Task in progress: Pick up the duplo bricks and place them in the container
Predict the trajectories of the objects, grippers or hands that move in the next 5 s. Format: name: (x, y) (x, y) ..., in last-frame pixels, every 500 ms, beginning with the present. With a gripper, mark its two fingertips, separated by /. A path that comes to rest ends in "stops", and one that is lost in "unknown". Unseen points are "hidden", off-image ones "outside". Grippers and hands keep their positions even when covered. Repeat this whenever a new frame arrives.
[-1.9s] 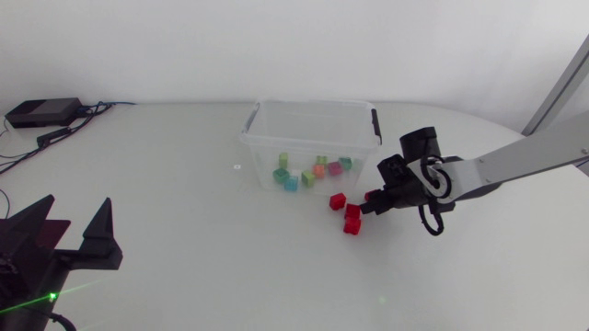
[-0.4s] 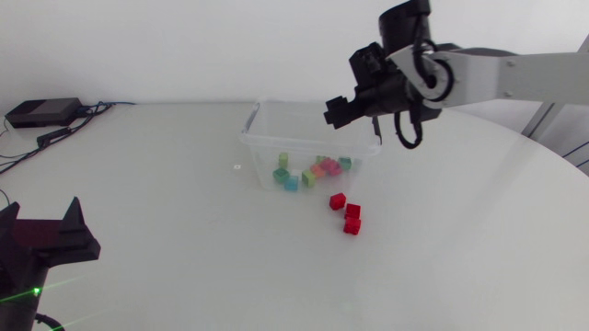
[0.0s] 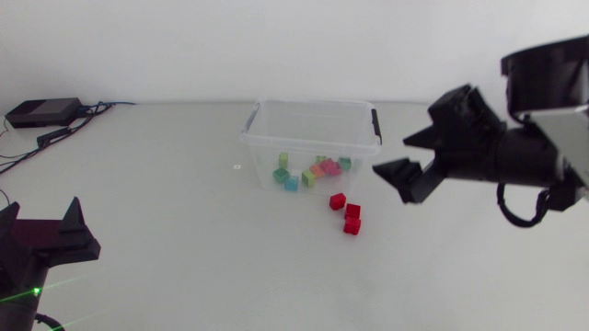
red duplo brick: (327, 165) (327, 165) (327, 165) (327, 165) (327, 165) (327, 165) (327, 165) (326, 166) (314, 167) (302, 168) (294, 168)
red duplo brick: (352, 225) (352, 225) (352, 225) (358, 222) (366, 190) (360, 120) (333, 111) (327, 159) (330, 170) (332, 181) (334, 188)
robot's left gripper: (22, 206)/(86, 202) (22, 206)/(86, 202) (22, 206)/(86, 202) (22, 206)/(86, 202) (22, 206)/(86, 202) (24, 205)/(88, 202) (32, 204)/(94, 201) (47, 201)/(106, 202) (65, 205)/(118, 206) stops
robot's right gripper: (369, 176)/(401, 148) (351, 246)/(366, 219) (348, 239)/(359, 218) (356, 238)/(359, 230) (378, 228)/(382, 217) (357, 135)/(363, 126) (331, 121)/(337, 116) (325, 124)/(342, 108) (357, 146)/(387, 114) (355, 226)/(377, 197) (345, 220)/(364, 198)

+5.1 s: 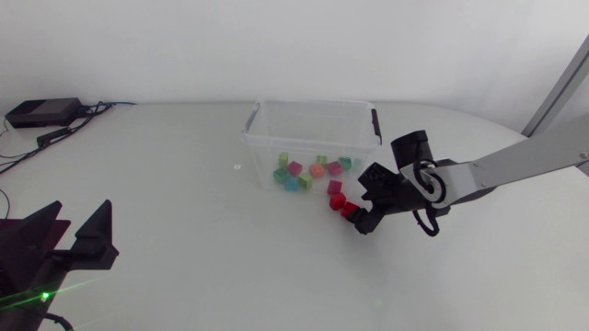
red duplo brick: (350, 211) (363, 189) (359, 105) (341, 155) (334, 174) stops
robot's right gripper: (345, 222)/(362, 202) (360, 201)/(367, 192) (353, 117)/(364, 108) (329, 131)/(346, 120) (344, 107)/(379, 92) (350, 180)/(384, 163) (328, 222)/(355, 206) (321, 222)/(347, 208) (325, 217)/(351, 204) (326, 214)/(348, 203) (331, 206)/(341, 201)

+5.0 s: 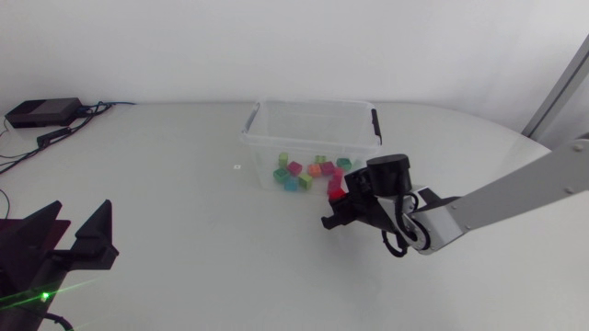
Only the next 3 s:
red duplo brick: (337, 196) (352, 142) (323, 107) (325, 132) (327, 157) (329, 177) (329, 177)
robot's right gripper: (331, 206)/(341, 201) (340, 152)/(354, 147) (314, 116)/(327, 113) (306, 108)/(335, 101) (392, 66)/(438, 61) (496, 129)/(556, 125) (475, 184)/(530, 181)

